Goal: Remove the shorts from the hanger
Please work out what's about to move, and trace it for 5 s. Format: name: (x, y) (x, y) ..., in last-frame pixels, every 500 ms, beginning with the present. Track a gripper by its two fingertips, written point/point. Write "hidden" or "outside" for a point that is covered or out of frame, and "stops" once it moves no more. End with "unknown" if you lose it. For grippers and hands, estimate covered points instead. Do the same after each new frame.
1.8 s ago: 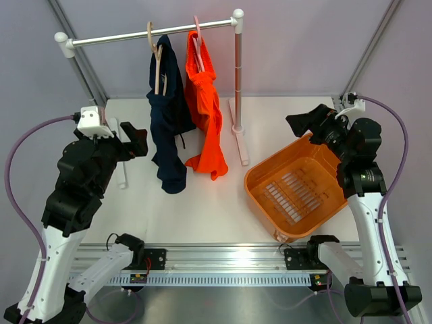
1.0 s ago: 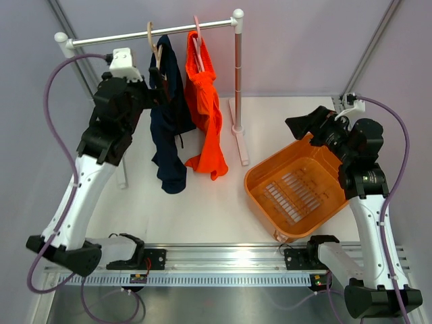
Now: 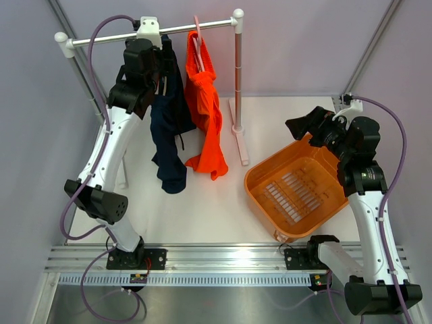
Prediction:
navy shorts: (169, 116) (169, 116) (167, 118) (160, 133) (154, 175) (155, 202) (159, 204) (161, 201) (163, 198) (164, 198) (169, 203)
beige hanger: (159, 67) (159, 67) (157, 69) (147, 86) (153, 138) (163, 170) (167, 171) (168, 168) (170, 165) (172, 163) (172, 152)
robot's left gripper: (146, 58)/(167, 58) (155, 61)/(164, 61) (157, 60)/(158, 60) (147, 69)/(148, 69) (155, 125)/(156, 125) (177, 163)/(177, 164) (180, 160)/(180, 161) (179, 159)/(180, 159) (177, 160)/(178, 160) (172, 161)/(172, 161) (169, 151)/(169, 151)
robot's right gripper: (288, 121)/(307, 126) (288, 121)/(306, 126) (288, 121)/(306, 126) (285, 122)/(303, 126) (256, 137)/(271, 134) (209, 156)/(226, 147) (203, 156)/(217, 150) (215, 146)/(215, 146) (237, 132)/(237, 132) (233, 135)/(233, 135) (223, 144)/(223, 144)

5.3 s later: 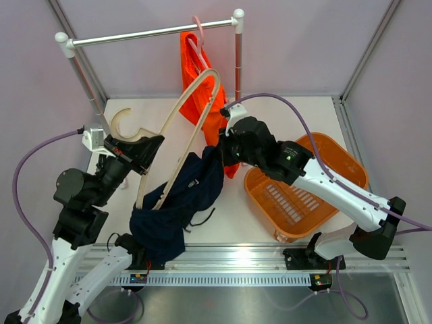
navy shorts: (175, 205) (234, 182) (299, 157) (317, 147) (310, 150) (327, 169) (330, 176) (317, 168) (298, 187) stops
beige hanger: (170, 140) (163, 140) (157, 143) (154, 145) (154, 146) (155, 146) (155, 147) (155, 148) (154, 144) (148, 114) (138, 75)
robot's left gripper: (162, 135)/(163, 135) (154, 124)/(154, 124) (150, 130)/(150, 130) (151, 132)/(151, 132) (151, 133)/(152, 133) (152, 133)/(153, 133) (154, 133)/(154, 133) (153, 135)/(154, 135) (155, 130)/(155, 130) (146, 97)/(147, 97) (135, 57)/(135, 57)
robot's right gripper: (214, 152)/(214, 152) (234, 118)/(234, 118) (388, 69)/(388, 69) (372, 67)/(372, 67) (349, 89)/(349, 89) outside outside (332, 104)/(332, 104) (324, 128)/(345, 135) (303, 130)/(325, 134) (291, 129)/(312, 132)

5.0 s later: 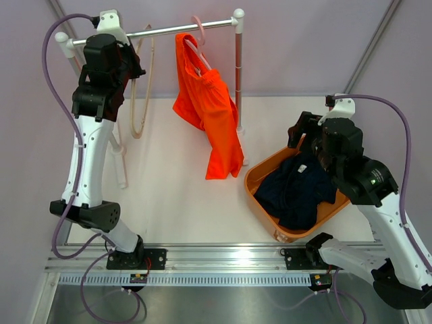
beige hanger: (138, 76) (130, 71) (129, 73) (125, 79) stops
robot's left gripper: (136, 58)/(136, 58) (125, 55)/(125, 55) (124, 61)/(126, 61) (108, 60)/(124, 56) (105, 52)/(125, 49) (179, 56)/(199, 57) (193, 55)/(214, 54) (196, 58)/(211, 57) (190, 56)/(202, 55) (183, 46)/(199, 46) (189, 49)/(204, 50)
robot's right gripper: (291, 129)/(312, 132) (290, 129)/(311, 131) (287, 130)/(308, 132) (285, 131)/(306, 134) (285, 133)/(305, 135) (288, 136)/(308, 138) (290, 140)/(310, 142) (291, 144)/(311, 146) stops

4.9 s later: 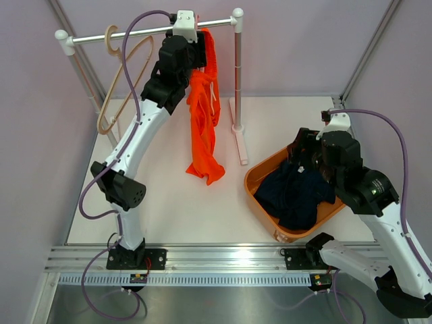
orange shorts: (204, 109) (204, 108) (199, 108) (195, 107) (189, 107) (182, 131) (184, 170) (184, 182) stops
pink hanger: (200, 60) (200, 61) (196, 63) (193, 63) (187, 65) (184, 93) (190, 141) (192, 154) (192, 154) (189, 155) (190, 150)
robot's left gripper: (186, 46)/(201, 47) (194, 52)/(205, 53) (197, 52)/(197, 53) (197, 51)/(197, 51) (189, 44)/(190, 44) (189, 73)/(190, 73) (201, 127)/(202, 128) (200, 134)/(201, 134) (200, 134)/(200, 134) (197, 136)/(197, 136) (197, 138)/(198, 138)
robot's right gripper: (289, 147)/(310, 148) (288, 147)/(308, 149) (286, 147)/(306, 148) (284, 147)/(305, 148) (283, 146)/(303, 148) (270, 139)/(290, 140) (234, 131)/(252, 129) (223, 130)/(241, 129) (219, 131)/(235, 129) (228, 124)/(229, 124) (241, 112)/(241, 112)

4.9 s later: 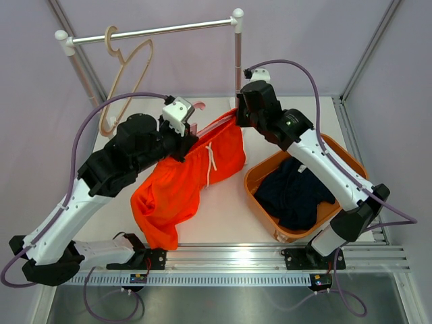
orange shorts: (184, 180) (185, 177) (181, 182) (179, 196) (189, 198) (248, 141) (360, 137) (307, 146) (293, 177) (292, 189) (292, 190)
pink hanger: (190, 151) (190, 150) (188, 147) (185, 142) (181, 137) (172, 136) (171, 139) (172, 140) (174, 143) (178, 136) (171, 103)
robot's left gripper: (197, 138)/(198, 138) (199, 138)/(199, 139) (192, 135)/(192, 135) (185, 127)/(185, 128) (181, 116)/(182, 116) (170, 117)/(171, 117) (171, 122)/(172, 123) (173, 123)/(173, 123) (174, 125)/(175, 125) (185, 119)/(186, 119) (173, 83)/(174, 83)
robot's right gripper: (238, 113)/(238, 113) (245, 112)/(245, 112) (240, 120)/(240, 120) (224, 134)/(224, 134) (205, 150)/(205, 150) (264, 83)/(264, 83) outside (328, 79)/(328, 79) (320, 129)/(320, 129) (289, 171)/(307, 173) (283, 129)/(309, 133)

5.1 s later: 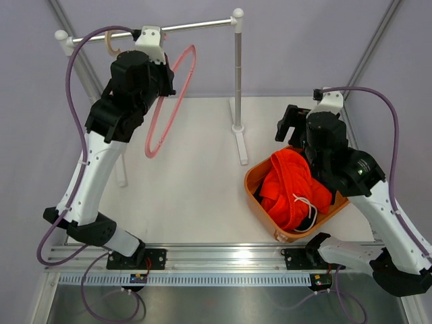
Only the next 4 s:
pink hanger: (169, 95) (169, 76) (165, 65) (169, 67) (168, 68) (165, 70) stops
robot's left gripper: (172, 74)/(173, 74) (169, 55)/(170, 55) (163, 45)/(163, 44) (168, 51)/(170, 51) (168, 56)/(171, 56) (161, 51)/(171, 51) (155, 47)/(168, 48) (187, 103)/(202, 109) (174, 140)/(193, 150)
robot's right gripper: (280, 123)/(307, 126) (288, 102)/(312, 107) (283, 104)/(306, 108) (282, 109)/(304, 113) (282, 110)/(304, 114) (283, 110)/(305, 114) (283, 111)/(306, 115) (286, 116)/(312, 120) (285, 127)/(310, 130)

